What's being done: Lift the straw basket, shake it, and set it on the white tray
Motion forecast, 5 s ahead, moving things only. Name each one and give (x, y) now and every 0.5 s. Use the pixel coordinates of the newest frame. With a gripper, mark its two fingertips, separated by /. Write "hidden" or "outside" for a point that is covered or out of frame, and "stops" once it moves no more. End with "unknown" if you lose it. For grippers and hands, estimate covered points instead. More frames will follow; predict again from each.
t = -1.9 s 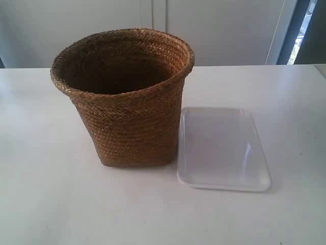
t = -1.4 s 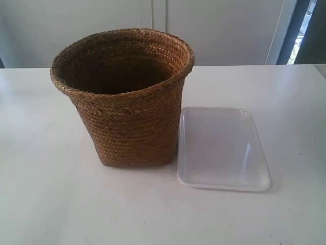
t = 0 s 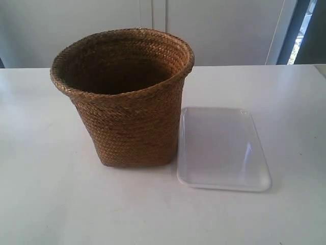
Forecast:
robot's left gripper: outside outside outside outside (20, 29)/(22, 28) (20, 37)/(42, 23) (45, 55)/(67, 44) (53, 68)/(74, 57) (76, 80)/(95, 70) (80, 86)/(99, 78) (84, 77)/(92, 74)
robot's right gripper: outside outside outside outside outside (210, 0)/(229, 6) (204, 15)/(233, 21) (175, 29)/(207, 37) (169, 69)/(198, 76) (169, 80)/(191, 85) (169, 67)/(183, 70)

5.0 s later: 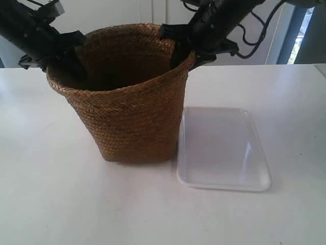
woven straw basket: (124, 92) (123, 92) (123, 91) (118, 89) (114, 89) (110, 64) (106, 61) (104, 94) (102, 99) (99, 91) (98, 90)
red cylinder blocks: hidden hidden (135, 131) (138, 121) (130, 143) (132, 109) (131, 107) (126, 146) (125, 140) (121, 144) (121, 144)
robot's left gripper: (84, 77)/(92, 74) (69, 41)/(78, 39) (76, 79)/(85, 78) (74, 70)/(83, 69) (62, 72)/(72, 70) (62, 75)/(72, 73) (52, 69)/(61, 68) (52, 72)/(61, 71) (50, 59)/(59, 57) (52, 61)/(61, 59) (48, 58)/(57, 56)
robot's right gripper: (169, 67)/(183, 70) (166, 55)/(182, 55) (177, 93)/(193, 90) (177, 89)/(193, 85) (173, 87)/(190, 84) (172, 102)/(189, 98) (170, 100)/(187, 97) (165, 98)/(182, 94) (163, 84)/(180, 79) (158, 98)/(175, 94) (151, 100)/(167, 95)

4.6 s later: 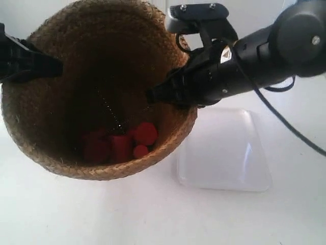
woven straw basket: (98, 89) (97, 90) (97, 92) (96, 85) (97, 48) (96, 63) (93, 71) (105, 73) (156, 51) (217, 77) (225, 90)
red cylinder blocks: (120, 145) (121, 144) (121, 143) (123, 133) (130, 91) (122, 110) (114, 125) (132, 92) (130, 100) hidden hidden
robot's left gripper: (54, 60)/(63, 59) (46, 53)/(54, 52) (42, 60)/(51, 59) (47, 64)/(56, 63) (49, 55)/(58, 54) (38, 66)/(47, 65) (35, 62)/(44, 61) (38, 71)/(47, 70) (113, 16)/(121, 11) (156, 59)/(163, 54) (165, 76)/(172, 71)
robot's right gripper: (157, 100)/(173, 95) (150, 96)/(167, 90) (150, 99)/(167, 94) (157, 104)/(173, 101) (155, 93)/(172, 90) (159, 98)/(176, 95) (156, 108)/(172, 105) (161, 109)/(178, 105) (236, 30)/(255, 29) (275, 71)/(292, 67) (279, 80)/(297, 75)

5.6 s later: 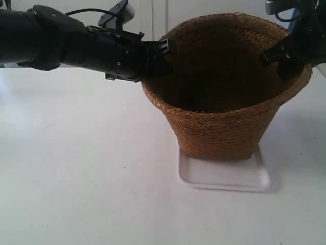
woven straw basket: (226, 84) (227, 87) (232, 92) (231, 94) (228, 95) (231, 96) (230, 98) (231, 98) (233, 99) (232, 99) (234, 98)
robot's left gripper: (167, 68)/(174, 64) (169, 71)/(176, 66) (166, 77)/(187, 66) (166, 79)/(187, 68) (166, 81)/(187, 70) (170, 72)/(196, 59) (167, 75)/(194, 64) (169, 75)/(196, 62) (172, 80)/(198, 63) (170, 79)/(196, 63) (169, 72)/(196, 56)
robot's right gripper: (281, 79)/(298, 74) (283, 81)/(300, 76) (284, 86)/(309, 77) (281, 86)/(315, 75) (285, 56)/outside (296, 38)/outside (296, 37)/outside (295, 34)/outside (293, 31)/outside stops

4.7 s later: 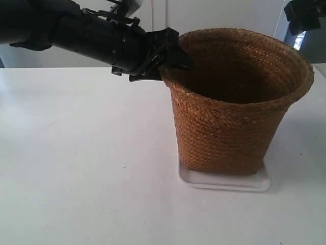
robot's left gripper: (170, 75)/(196, 59) (166, 68)/(193, 53) (134, 43)/(160, 27) outside outside (11, 24)/(13, 23) (9, 23)/(11, 23) outside outside outside outside
robot's right gripper: (293, 31)/outside (293, 32)/outside (293, 31)/outside outside outside outside stops

